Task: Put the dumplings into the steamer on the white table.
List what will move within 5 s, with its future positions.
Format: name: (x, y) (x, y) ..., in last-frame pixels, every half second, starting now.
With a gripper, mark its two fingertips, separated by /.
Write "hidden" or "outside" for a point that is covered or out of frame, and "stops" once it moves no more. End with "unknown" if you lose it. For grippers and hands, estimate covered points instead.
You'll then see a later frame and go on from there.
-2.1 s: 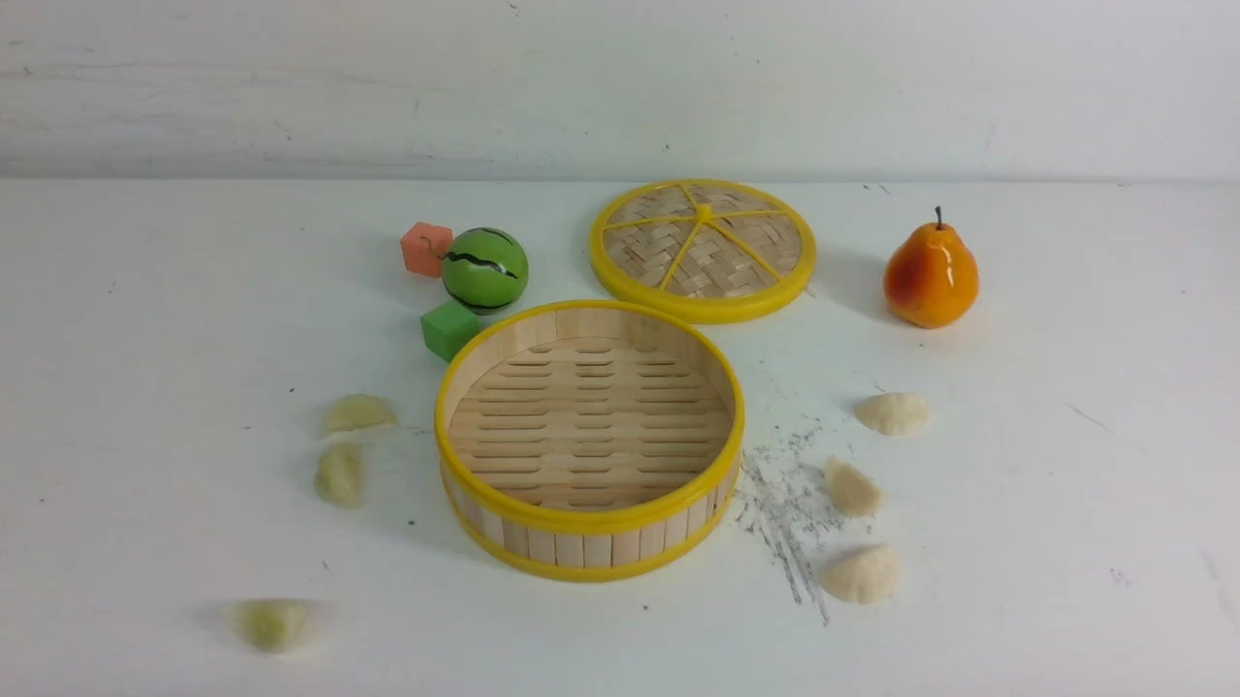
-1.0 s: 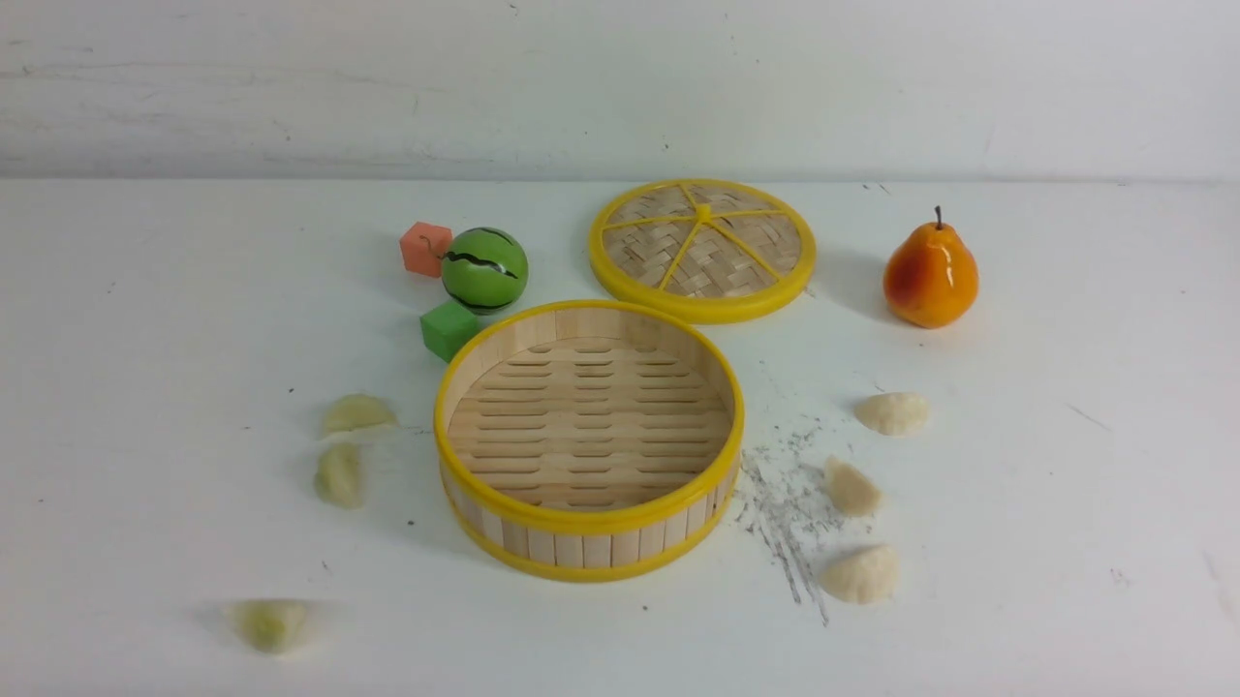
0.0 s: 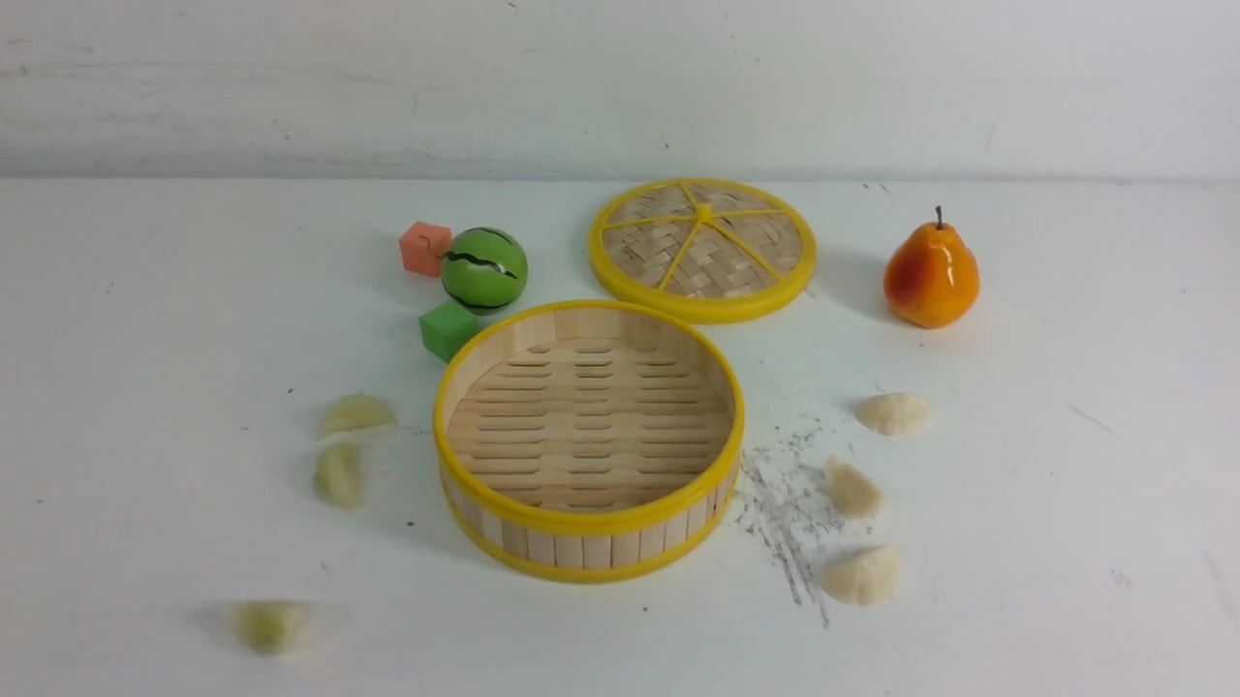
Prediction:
pale green dumpling: (275, 623) (275, 623) (275, 623) (270, 622) (279, 594) (367, 520) (476, 437) (542, 387) stops
robot's left gripper: outside (0, 277)/(0, 277) (203, 583)/(226, 574) (236, 632)/(311, 598) (265, 613)/(307, 601) (445, 363)/(481, 354) (533, 382)/(565, 381) (467, 283)/(527, 283) (310, 451)/(362, 442) (337, 475)/(373, 470) (531, 326)/(566, 327)
robot's right gripper: outside outside outside (1133, 695)/(1136, 695) outside (1132, 694)/(1136, 693) (1132, 693)/(1136, 692) (1133, 685)/(1138, 683) stops

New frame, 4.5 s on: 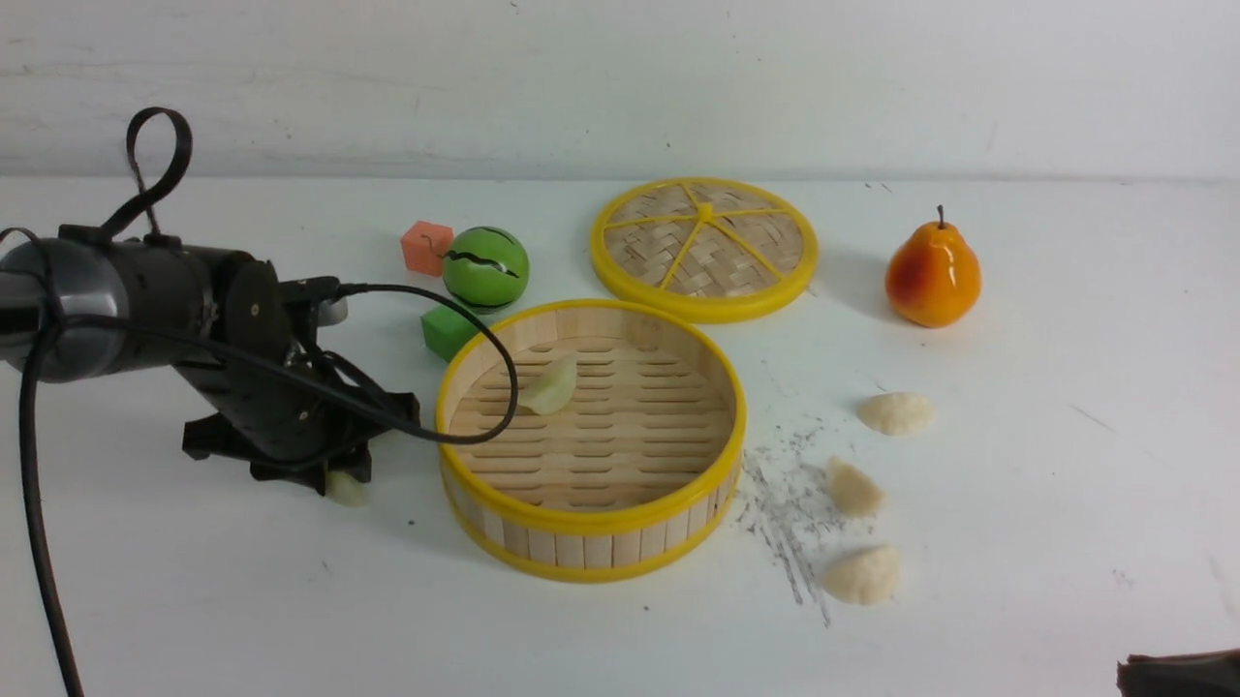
pale green dumpling: (345, 478) hidden hidden (626, 391) stops
pale green dumpling: hidden hidden (356, 414) (356, 414) (356, 414) (351, 414) (382, 404) (579, 368) (680, 391) (682, 383) (682, 381)
robot's left gripper: (337, 475)/(373, 470) (531, 326)/(566, 327) (619, 379)/(650, 385) (511, 273)/(565, 298) (363, 334)/(399, 352) (343, 382)/(379, 414) (327, 401)/(358, 406) (610, 387)/(642, 387) (684, 394)/(725, 396) (655, 290)/(710, 296) (464, 273)/(464, 273)
robot's right gripper: (1131, 685)/(1136, 683) (1132, 677)/(1138, 675) (1131, 682)/(1138, 680) (1130, 682)/(1139, 680) (1129, 683)/(1138, 680) (1128, 685)/(1139, 681) (1121, 694)/(1132, 691) (1122, 683)/(1134, 679) outside (1089, 660)/(1114, 656) (910, 602)/(954, 602)

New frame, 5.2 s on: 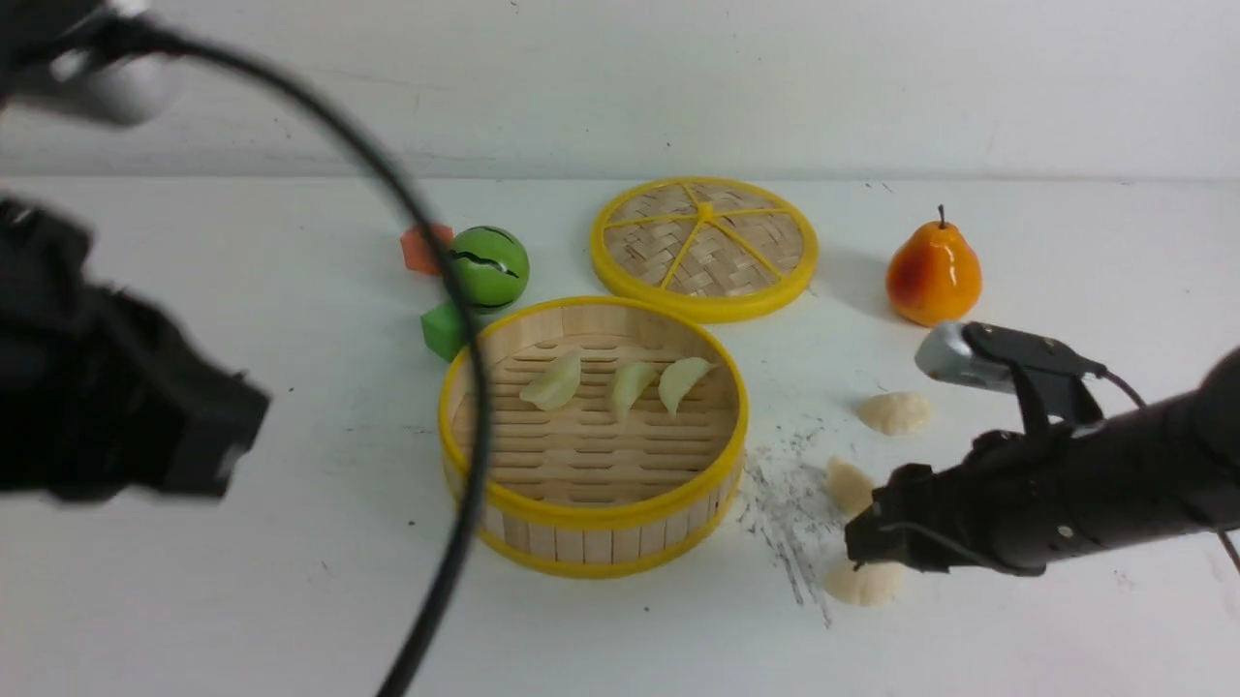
white dumpling: (862, 577) (851, 589) (843, 616) (848, 618) (852, 620) (852, 616) (778, 533) (608, 484) (554, 470) stops
robot's left gripper: (260, 410)/(260, 410) outside outside outside outside outside outside outside stops
robot's right gripper: (852, 548)/(911, 551) (824, 556)/(877, 561) (810, 581)/(883, 574) (819, 606)/(850, 602) (837, 618)/(866, 608) (802, 602)/(862, 581) (787, 566)/(826, 555) (539, 444)/(576, 434) (532, 397)/(602, 380) (819, 468)/(879, 443) (814, 501)/(854, 487)

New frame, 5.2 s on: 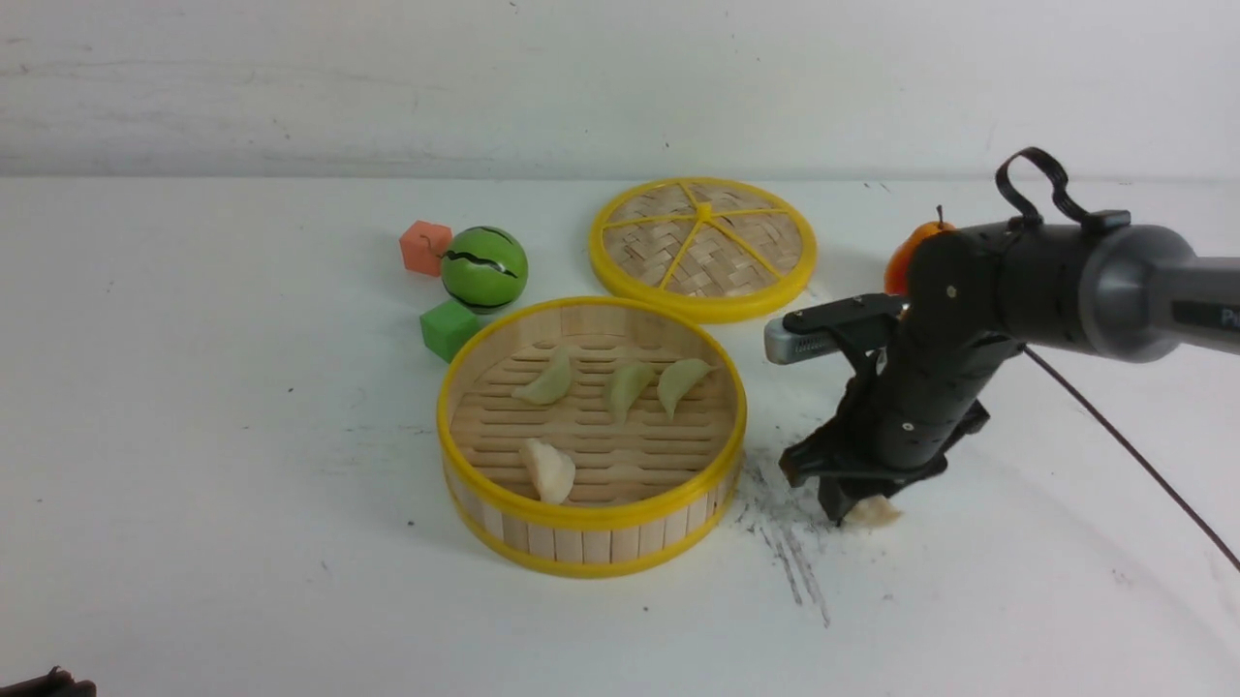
white dumpling: (866, 505) (746, 489) (626, 474) (601, 468) (599, 465) (599, 465) (599, 465) (599, 465) (602, 464) stops
white dumpling: hidden hidden (893, 412) (893, 412) (893, 412) (899, 419) (918, 450) (914, 469) (838, 465) (745, 455) (669, 446)
robot's right gripper: (823, 506)/(858, 494) (673, 349)/(710, 342) (553, 453)/(593, 440) (608, 346)/(670, 312) (884, 375)/(932, 346) (879, 372)/(901, 365) (918, 386)/(937, 377) (899, 474)/(928, 457) (748, 340)/(774, 338) (632, 440)/(656, 428) (640, 432)/(681, 416)

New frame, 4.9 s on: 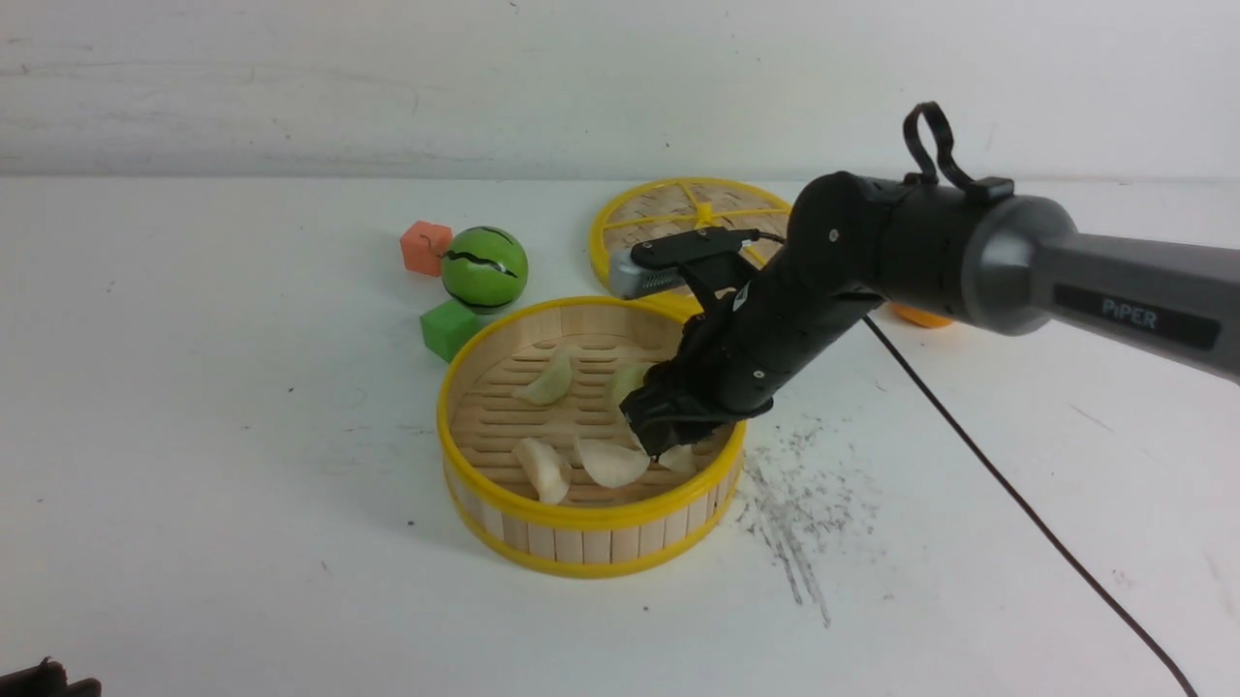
robot's right gripper: (643, 441)/(679, 427) (596, 419)/(636, 395) (567, 432)/(603, 404) (565, 434)/(604, 407) (556, 457)/(591, 425) (584, 344)/(629, 318) (832, 254)/(848, 242) (1023, 588)/(1023, 587) outside outside outside

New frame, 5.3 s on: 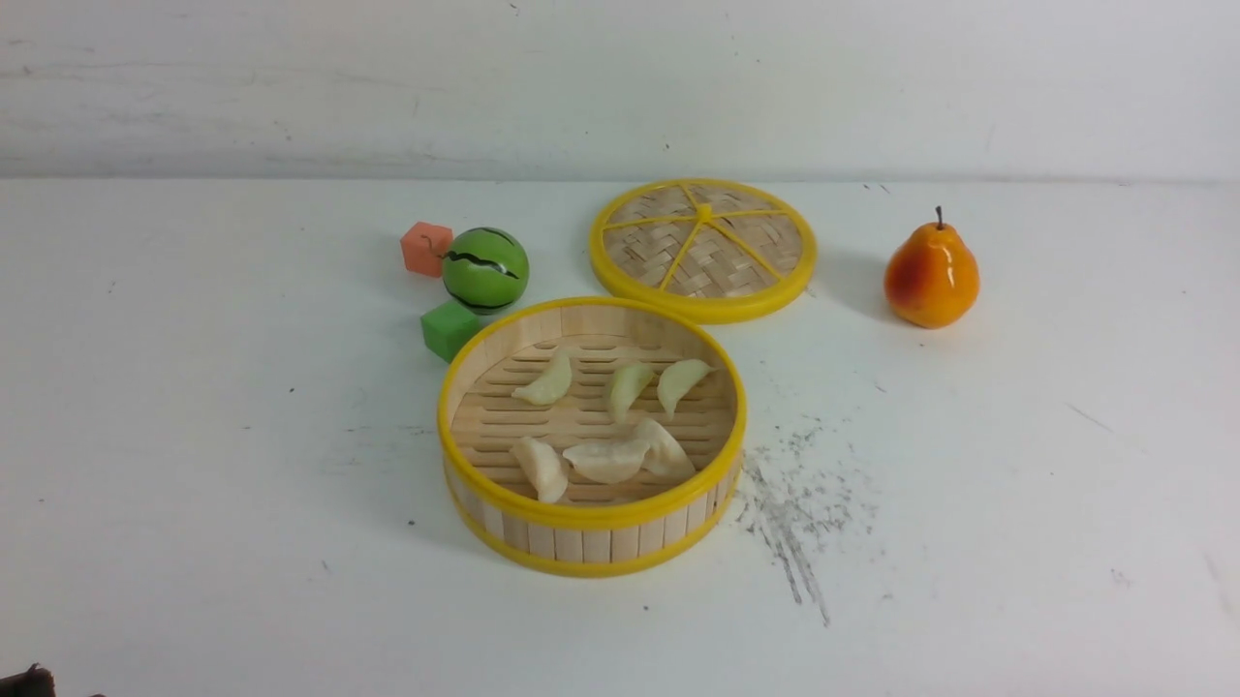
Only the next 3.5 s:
robot's left gripper: (47, 693)/outside (46, 693)/outside outside outside stops

